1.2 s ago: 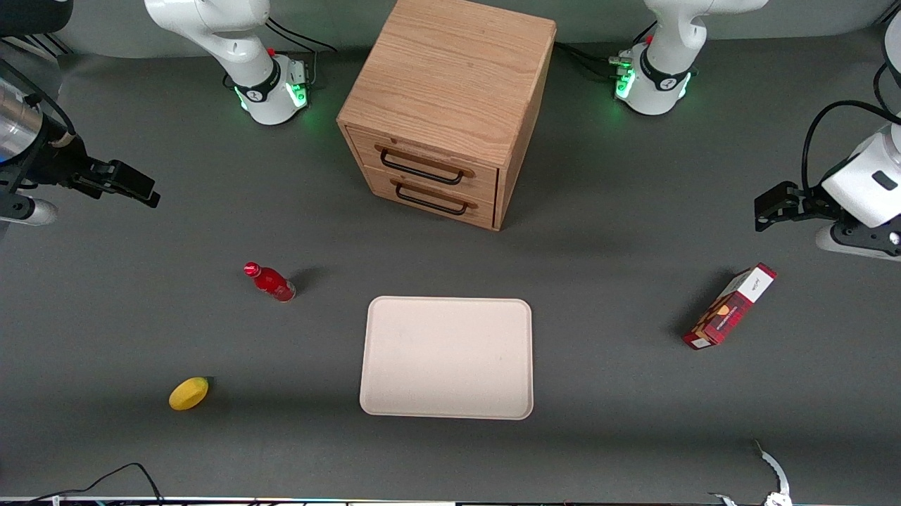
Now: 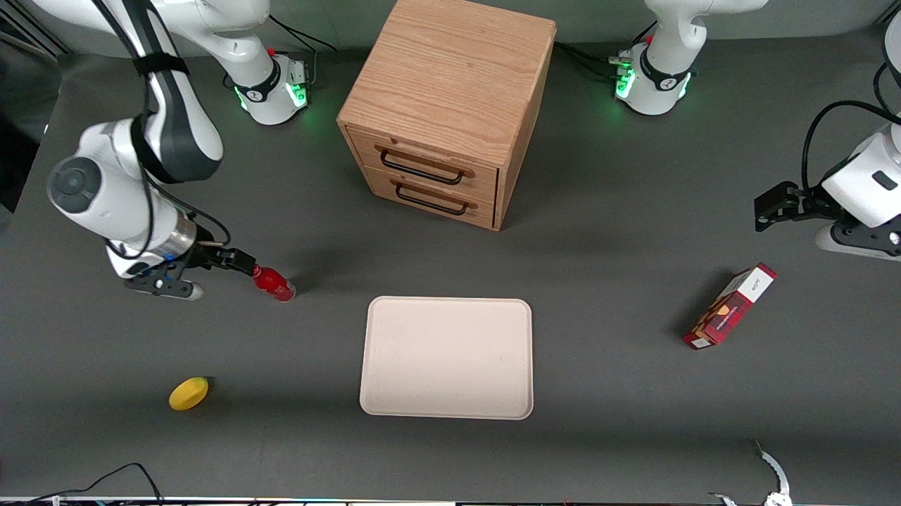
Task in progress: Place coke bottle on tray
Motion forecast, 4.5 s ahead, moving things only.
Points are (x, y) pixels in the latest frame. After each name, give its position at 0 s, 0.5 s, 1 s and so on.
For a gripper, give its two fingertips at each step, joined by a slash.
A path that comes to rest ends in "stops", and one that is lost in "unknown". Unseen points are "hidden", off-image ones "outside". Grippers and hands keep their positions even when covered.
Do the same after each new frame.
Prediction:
red coke bottle: (272, 282) (272, 282) (252, 271) (224, 256) (216, 255) (288, 314) (358, 363) (376, 374) stops
left gripper: (255, 270)/(255, 261) (267, 274)/(269, 265) (243, 263)/(246, 252) (206, 246)/(209, 233) (192, 247)/(195, 233) (269, 314)/(274, 301) (347, 367)/(352, 357) (322, 345)/(326, 334) (254, 294)/(258, 282) (187, 244)/(189, 230)

